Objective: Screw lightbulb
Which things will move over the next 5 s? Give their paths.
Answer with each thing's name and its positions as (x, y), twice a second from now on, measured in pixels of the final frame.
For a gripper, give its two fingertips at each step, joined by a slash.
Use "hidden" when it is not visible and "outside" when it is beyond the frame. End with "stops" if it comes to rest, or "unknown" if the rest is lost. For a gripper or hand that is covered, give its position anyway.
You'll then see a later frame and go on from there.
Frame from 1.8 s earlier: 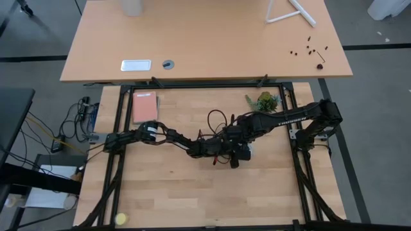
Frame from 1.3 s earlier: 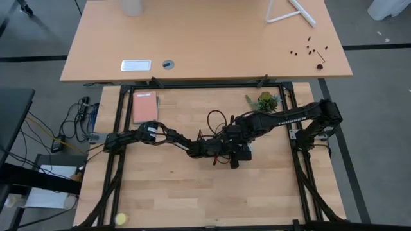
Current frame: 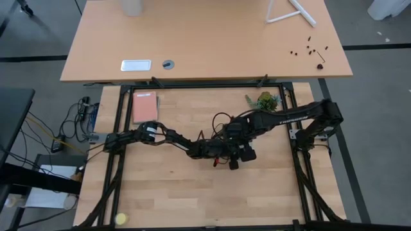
robot's left gripper: (247, 144)/(248, 152) (246, 144)/(248, 154) (242, 146)/(245, 156) (240, 146)/(242, 155) (239, 145)/(242, 154) stops

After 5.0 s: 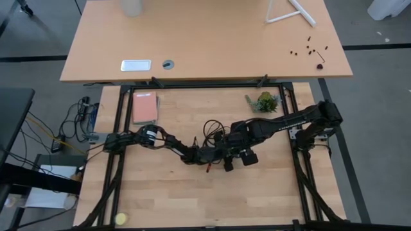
robot's right gripper: (241, 153)/(237, 141) (239, 153)/(235, 139) (237, 155)/(233, 139) (236, 156)/(231, 140) (237, 156)/(231, 141) (240, 154)/(233, 140) (242, 150)/(234, 142) (238, 153)/(235, 142) (234, 155)/(234, 144) (236, 154)/(239, 143) (231, 151)/(232, 139)

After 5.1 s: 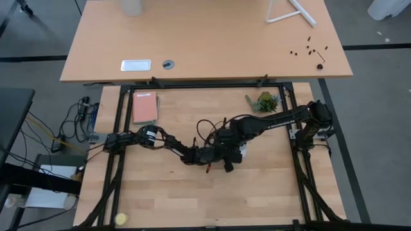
robot's right gripper: (230, 152)/(231, 139) (232, 149)/(233, 136) (237, 151)/(236, 137) (237, 151)/(237, 136) (237, 152)/(236, 137) (239, 153)/(237, 138) (237, 152)/(235, 138) (238, 152)/(236, 138) (242, 151)/(240, 139) (241, 154)/(240, 140) (237, 154)/(236, 140)

